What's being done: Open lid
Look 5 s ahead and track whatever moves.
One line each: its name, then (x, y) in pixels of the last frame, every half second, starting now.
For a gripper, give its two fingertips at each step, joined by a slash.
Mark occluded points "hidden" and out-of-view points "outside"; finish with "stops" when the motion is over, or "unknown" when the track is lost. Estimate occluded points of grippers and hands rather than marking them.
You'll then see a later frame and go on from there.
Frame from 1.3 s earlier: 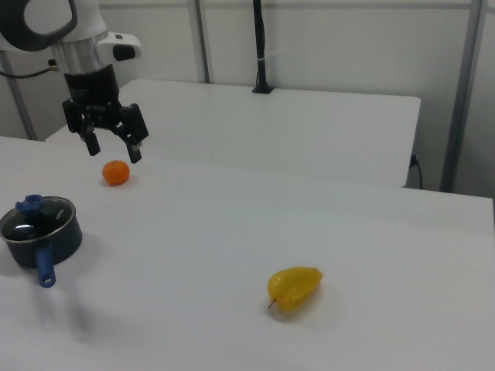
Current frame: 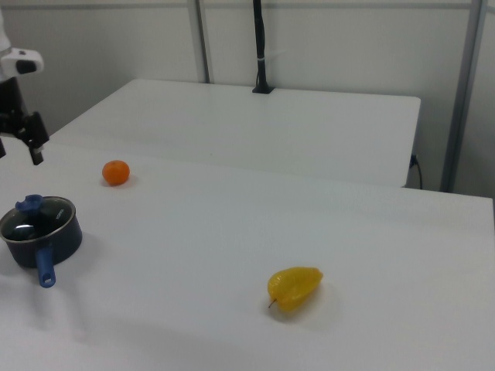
glass lid with blue knob: (37, 218) (37, 218) (37, 218) (37, 218) (37, 215) (37, 212) (41, 208) (72, 194) (103, 217) (134, 240) (159, 260)
black robot gripper: (2, 156)/(38, 163) (4, 177)/(38, 184) (8, 197)/(38, 203) (15, 204)/(41, 207) (16, 201)/(39, 204) (16, 199)/(37, 202) (22, 194)/(41, 198) (56, 179)/(74, 184) (87, 202)/(106, 206) (119, 226)/(138, 229) (144, 245)/(165, 249)

